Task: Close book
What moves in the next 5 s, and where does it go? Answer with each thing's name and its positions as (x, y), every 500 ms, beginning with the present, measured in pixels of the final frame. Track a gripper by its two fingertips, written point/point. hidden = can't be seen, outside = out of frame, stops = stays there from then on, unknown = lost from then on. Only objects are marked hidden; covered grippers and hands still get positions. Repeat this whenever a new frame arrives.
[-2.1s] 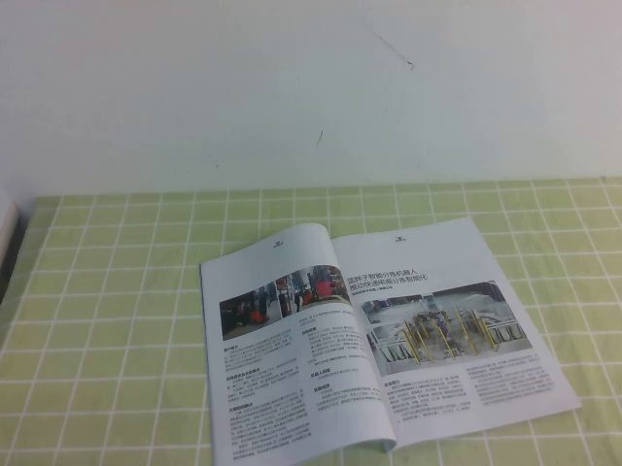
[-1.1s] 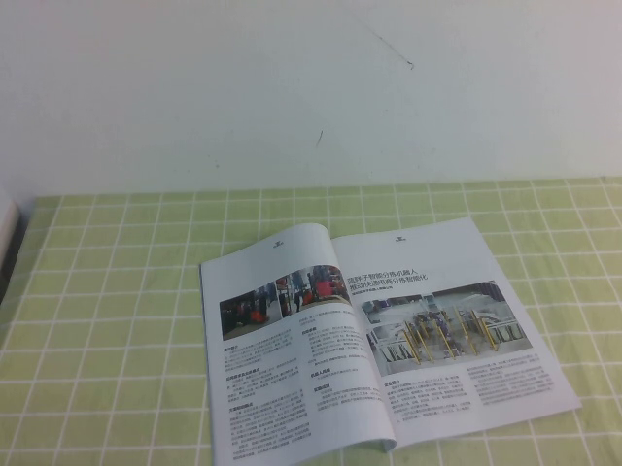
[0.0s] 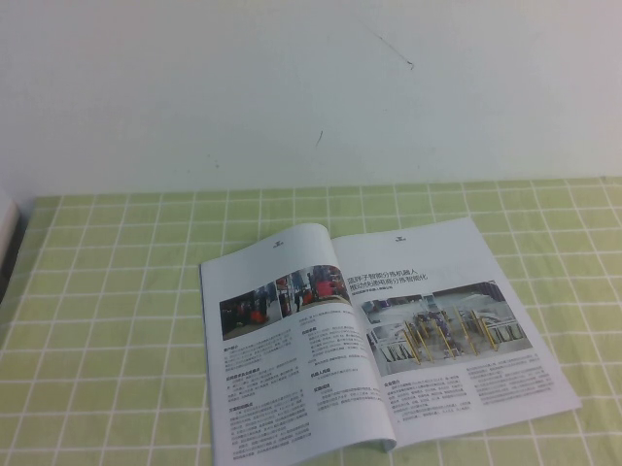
magazine with white pages: (374, 341) (374, 341) (374, 341) (374, 341) (371, 338) (370, 338) (370, 338) (370, 338) (391, 334) (412, 330) (392, 334)
left gripper: outside outside (140, 333)/(143, 349) (234, 350)/(234, 365) (230, 357)/(230, 372) (242, 376)/(241, 391) (265, 369)/(260, 383) (234, 379)/(229, 394) (289, 368)/(284, 383) (344, 357)/(339, 371) (372, 290)/(365, 305)
right gripper: outside outside (614, 324)/(620, 342) (535, 355)/(548, 385) (521, 370)/(529, 392) (518, 373)/(526, 393) (516, 373)/(525, 393) (515, 373)/(524, 393) (513, 375)/(523, 395) (511, 376)/(521, 396) (523, 367)/(537, 395)

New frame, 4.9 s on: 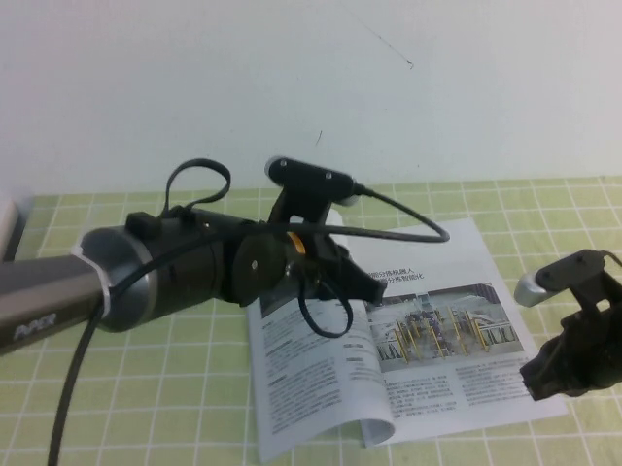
magazine with white pages: (394, 334) (384, 336) (384, 336) (381, 336) (399, 332) (437, 324) stops
left gripper: (385, 286)/(379, 302) (319, 303)/(310, 318) (306, 340)/(301, 355) (281, 346)/(275, 362) (315, 334)/(312, 350) (393, 291)/(387, 309) (297, 247)/(288, 269) (29, 288)/(35, 313) outside outside outside
right gripper: (521, 372)/(535, 398) (531, 346)/(545, 382) (523, 383)/(535, 408) (523, 383)/(535, 408) (523, 383)/(535, 408) (532, 364)/(546, 396) (566, 319)/(580, 358) (617, 287)/(620, 297) outside outside outside

